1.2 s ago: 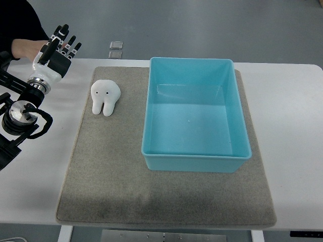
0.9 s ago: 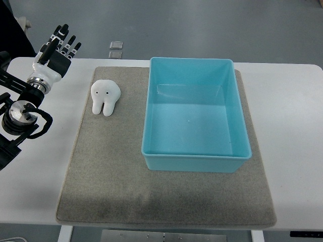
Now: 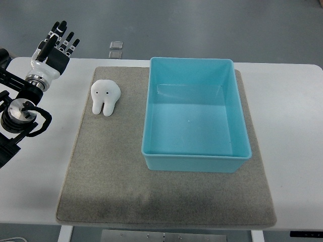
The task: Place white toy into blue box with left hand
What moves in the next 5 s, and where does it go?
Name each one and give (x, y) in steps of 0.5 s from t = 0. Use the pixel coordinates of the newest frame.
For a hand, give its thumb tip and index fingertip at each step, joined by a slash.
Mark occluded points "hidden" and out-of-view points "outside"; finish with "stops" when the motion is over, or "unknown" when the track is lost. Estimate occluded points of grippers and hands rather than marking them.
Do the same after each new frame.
white plush toy: (105, 96) (105, 96) (105, 96) (105, 96) (105, 96) (105, 96) (105, 96) (105, 96) (105, 96) (106, 96) (116, 91)
left robot hand: (65, 22)/(58, 22) (63, 21)/(58, 20) (65, 24)/(60, 21) (76, 32)/(71, 18) (89, 46)/(85, 14) (91, 62)/(97, 22) (89, 71)/(99, 29) (92, 88)/(106, 51) (97, 100)/(113, 69) (104, 104)/(118, 78) (116, 99)/(128, 79)

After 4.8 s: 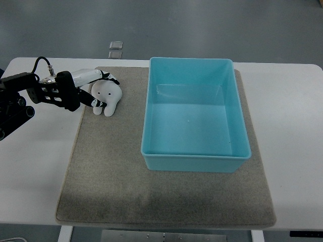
white plush toy: (106, 96) (130, 83) (154, 70) (175, 68) (191, 82) (208, 96) (207, 104) (194, 106) (184, 108) stops
left robot hand: (106, 105)/(119, 84) (131, 89)/(142, 70) (156, 74)/(165, 57) (172, 70)/(182, 51) (175, 85)/(191, 56) (178, 100)/(200, 60) (156, 85)/(170, 49) (115, 46)/(112, 27) (79, 15)/(63, 10) (64, 18)/(52, 23) (71, 24)/(62, 29)

